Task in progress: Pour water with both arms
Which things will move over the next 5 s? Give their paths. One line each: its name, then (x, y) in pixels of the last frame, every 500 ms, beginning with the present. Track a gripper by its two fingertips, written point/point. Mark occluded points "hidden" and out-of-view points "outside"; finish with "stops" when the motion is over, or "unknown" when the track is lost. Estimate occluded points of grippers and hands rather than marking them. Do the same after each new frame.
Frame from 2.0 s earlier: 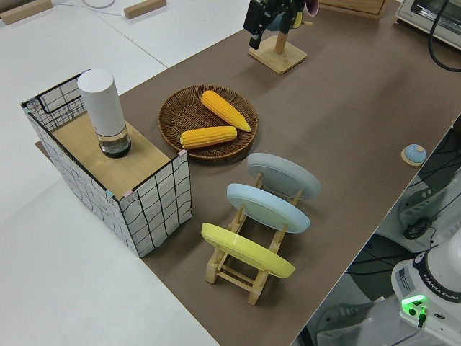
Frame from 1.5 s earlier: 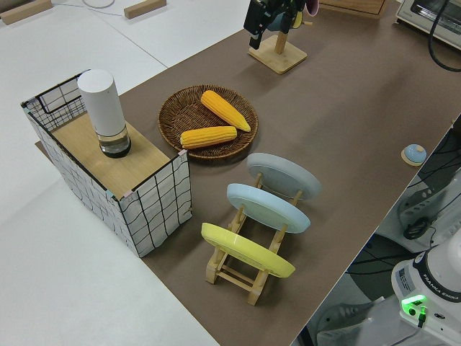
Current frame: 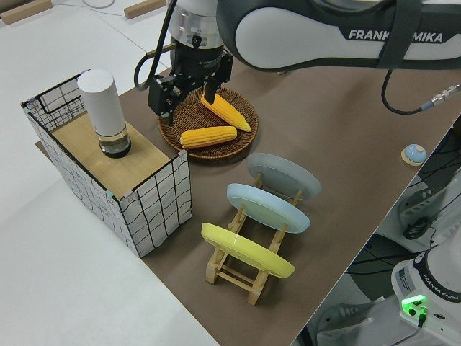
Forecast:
glass wrapped in white paper: (104, 113) (104, 113) (104, 113) (104, 113) (104, 113) (104, 113) (103, 110) (102, 108) (105, 89) (118, 64) (167, 30)
robot's left gripper: (209, 100)/(171, 120) (173, 116)/(131, 140) (134, 110)/(94, 136) (128, 102)/(90, 126) (121, 106)/(83, 129) (119, 107)/(82, 131) (112, 108)/(88, 124) (113, 104)/(89, 121) (114, 89)/(90, 105) (123, 60)/(98, 78) (171, 21)/(148, 36)
robot's right gripper: outside outside/(357, 2) outside/(332, 7) outside/(318, 3) outside/(315, 4) outside/(308, 1) outside outside outside outside outside

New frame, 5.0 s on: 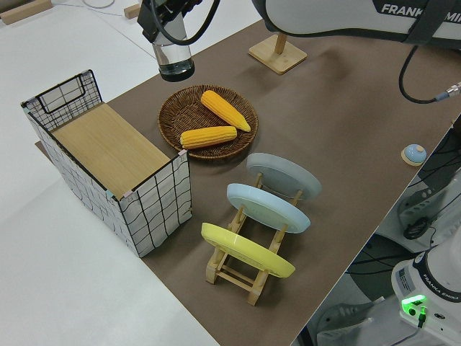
glass wrapped in white paper: (167, 30) (215, 37) (263, 45) (294, 56) (309, 65) (318, 67) (324, 68) (335, 71) (358, 79) (367, 87) (365, 93)
pink mug: hidden hidden (355, 81) (345, 90) (331, 101) (322, 105) stops
robot's left gripper: (171, 21)/(148, 36) (222, 27)/(204, 42) (268, 38)/(255, 52) (297, 61)/(286, 74) (312, 68)/(301, 81) (317, 68)/(305, 81) (317, 69)/(306, 82) (337, 72)/(325, 84) (362, 82)/(350, 94) (375, 92)/(361, 102) (369, 102)/(356, 112)
robot's right gripper: outside (384, 22)/(383, 23) (376, 61)/(375, 61) (356, 89)/(355, 89) (343, 99)/(341, 99) (339, 100)/(332, 102) (355, 79)/(336, 82) (389, 20)/(370, 23) outside outside outside

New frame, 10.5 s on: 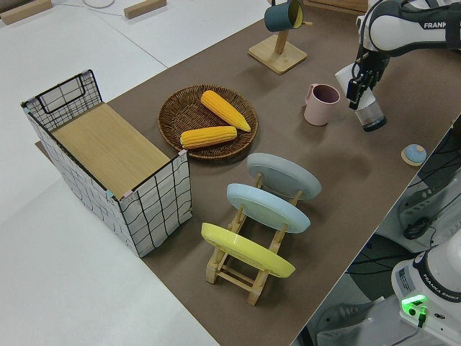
glass wrapped in white paper: (361, 97) (354, 97) (347, 98) (310, 81) (264, 64) (207, 47) (167, 57) (132, 74) (101, 91) (96, 110) (98, 118)
robot's left gripper: (364, 99)/(353, 109) (363, 103)/(351, 112) (348, 99)/(338, 110) (313, 89)/(304, 103) (271, 54)/(260, 70) (211, 38)/(196, 54) (161, 41)/(141, 58) (130, 63)/(106, 82) (109, 89)/(83, 107) (105, 106)/(80, 123) (107, 114)/(83, 131)

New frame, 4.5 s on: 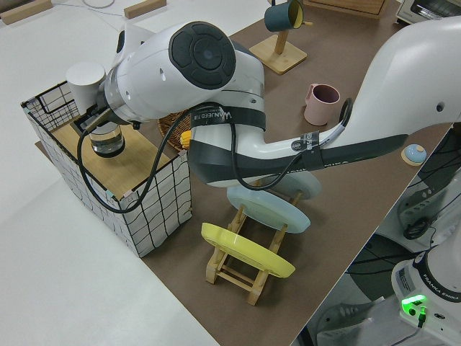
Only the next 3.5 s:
glass wrapped in white paper: (96, 110) (98, 117) (99, 120) stops
robot's left gripper: (105, 105)/(80, 122) (107, 114)/(83, 131) (110, 111)/(79, 132) (110, 103)/(71, 128) (117, 108)/(77, 135) (138, 109)/(101, 139) (173, 100)/(139, 130) (218, 72)/(187, 95)

